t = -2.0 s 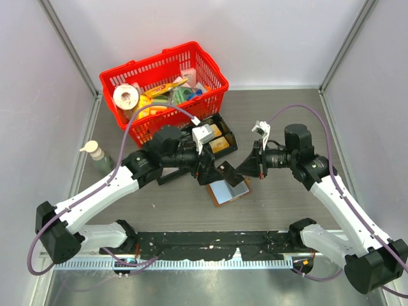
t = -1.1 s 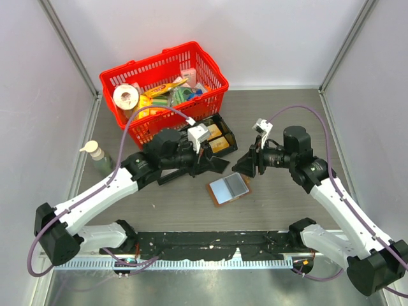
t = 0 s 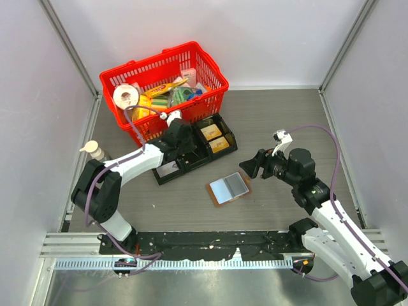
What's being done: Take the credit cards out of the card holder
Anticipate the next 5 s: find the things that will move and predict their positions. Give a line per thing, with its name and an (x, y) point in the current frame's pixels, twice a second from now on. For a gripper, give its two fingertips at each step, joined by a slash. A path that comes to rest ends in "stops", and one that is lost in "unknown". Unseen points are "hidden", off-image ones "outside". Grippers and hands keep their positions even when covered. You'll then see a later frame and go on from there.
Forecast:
black credit card: (237, 185) (237, 185) (237, 185) (237, 185) (237, 185) (237, 185) (236, 185) (230, 187) (222, 191) stops
robot's left gripper: (192, 145)/(194, 144) (186, 148)/(194, 145) (204, 161)/(218, 161) (217, 186)/(223, 187) (213, 192)/(218, 193) (213, 193)/(217, 194) (213, 193)/(216, 194) (213, 193)/(216, 194) (204, 193)/(210, 193) (212, 185)/(217, 185) (215, 191)/(216, 190)
robot's right gripper: (240, 164)/(253, 160) (241, 164)/(253, 160) (237, 170)/(248, 168) (231, 178)/(241, 176) (233, 185)/(242, 183) (233, 186)/(243, 184) (232, 186)/(239, 185) (227, 186)/(233, 184) (216, 195)/(221, 194) (224, 188)/(229, 188) (224, 191)/(227, 191)

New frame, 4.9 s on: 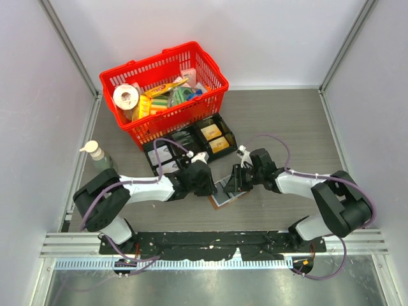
black credit card: (221, 193) (221, 193) (222, 193) (222, 193) (224, 193) (225, 193) (230, 190) (236, 186) (241, 178) (238, 170) (234, 173)
robot's left gripper: (214, 190)/(216, 190) (215, 191)/(216, 191) (214, 192)/(216, 192) (211, 194)/(213, 194) (217, 187)/(220, 188) (217, 194)/(219, 194) (217, 194)/(218, 194) (217, 194)/(217, 194) (208, 161)/(223, 165) (212, 154)/(223, 169) (223, 163)/(227, 178)
robot's right gripper: (224, 191)/(228, 190) (225, 192)/(226, 192) (228, 191)/(228, 191) (230, 191)/(230, 191) (230, 190)/(230, 190) (230, 192)/(231, 192) (231, 190)/(231, 190) (237, 188)/(238, 188) (246, 177)/(246, 177) (243, 168)/(243, 168) (238, 171)/(238, 171)

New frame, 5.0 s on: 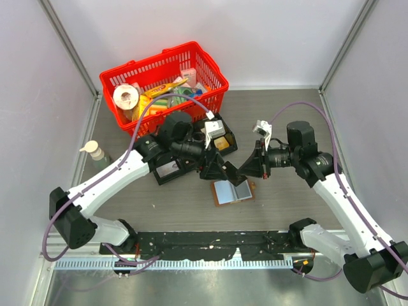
black credit card: (233, 173) (218, 165) (201, 155) (188, 148) (190, 152) (190, 153) hidden (190, 153) stops
robot's left gripper: (225, 164)/(228, 177) (226, 171)/(226, 171) (195, 155)/(195, 155) (191, 144)/(191, 144) (188, 144)/(197, 142) (186, 140)/(201, 138) (213, 175)/(225, 178) (218, 189)/(227, 191) (218, 193)/(224, 194) stops
robot's right gripper: (237, 172)/(237, 171) (235, 174)/(236, 168) (236, 168)/(247, 161) (245, 169)/(259, 166) (246, 171)/(260, 169) (246, 173)/(259, 173) (242, 177)/(252, 176) (236, 183)/(247, 182) (237, 182)/(247, 181) (239, 186)/(250, 185) (239, 187)/(247, 186)

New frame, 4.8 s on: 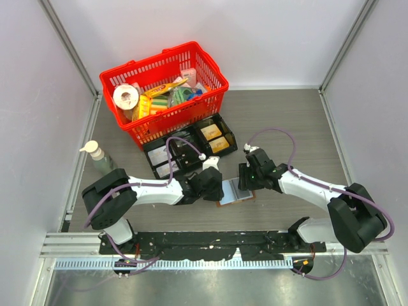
black credit card: (242, 188) (240, 187) (241, 188) (242, 188) (242, 188) (241, 188) (239, 188) (235, 188) (229, 192) stops
robot's right gripper: (239, 187)/(248, 186) (239, 186)/(246, 186) (237, 187)/(248, 185) (237, 185)/(249, 184) (238, 187)/(248, 186) (238, 187)/(248, 186) (241, 187)/(244, 186) (237, 184)/(239, 184) (225, 190)/(229, 189) (221, 184)/(233, 182) (230, 184)/(239, 185)

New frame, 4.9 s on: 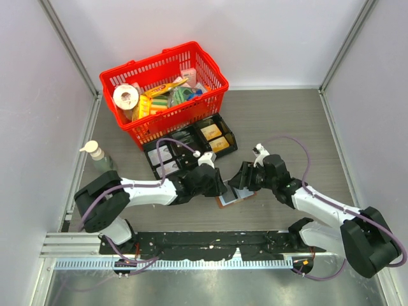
black credit card: (228, 193) (229, 192) (229, 192) (229, 192) (229, 192) (230, 193) (230, 193) (231, 192) (236, 185) (241, 178) (240, 171)
robot's left gripper: (222, 189)/(226, 189) (223, 192)/(225, 192) (224, 192)/(225, 192) (224, 192)/(225, 192) (224, 193)/(225, 192) (224, 193)/(225, 193) (224, 193)/(225, 193) (224, 193)/(225, 193) (224, 193)/(225, 193) (219, 191)/(225, 191) (216, 163)/(229, 171)
robot's right gripper: (229, 183)/(238, 183) (234, 191)/(239, 193) (237, 194)/(240, 195) (237, 194)/(240, 195) (238, 193)/(238, 193) (242, 193)/(242, 193) (237, 193)/(241, 195) (238, 194)/(238, 194) (246, 190)/(246, 190) (255, 177)/(255, 177) (247, 174)/(247, 174)

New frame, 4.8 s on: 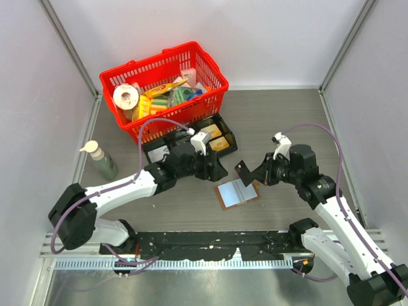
black credit card: (244, 173) (230, 166) (215, 159) (195, 151) (190, 152) (189, 153) (190, 153) hidden (190, 153) stops
robot's left gripper: (214, 169)/(228, 173) (221, 170)/(227, 182) (226, 183)/(226, 183) (197, 156)/(197, 156) (185, 154)/(185, 154) (193, 151)/(194, 150) (179, 147)/(194, 142) (202, 169)/(220, 170) (217, 185)/(228, 187) (222, 191)/(229, 193) (222, 193)/(228, 194)
robot's right gripper: (251, 174)/(251, 174) (242, 179)/(242, 178) (241, 179)/(241, 178) (241, 171)/(251, 164) (252, 162)/(269, 157) (254, 163)/(271, 159) (254, 163)/(271, 159) (247, 167)/(262, 165) (241, 179)/(251, 180) (244, 186)/(253, 187) (246, 187)/(254, 188)

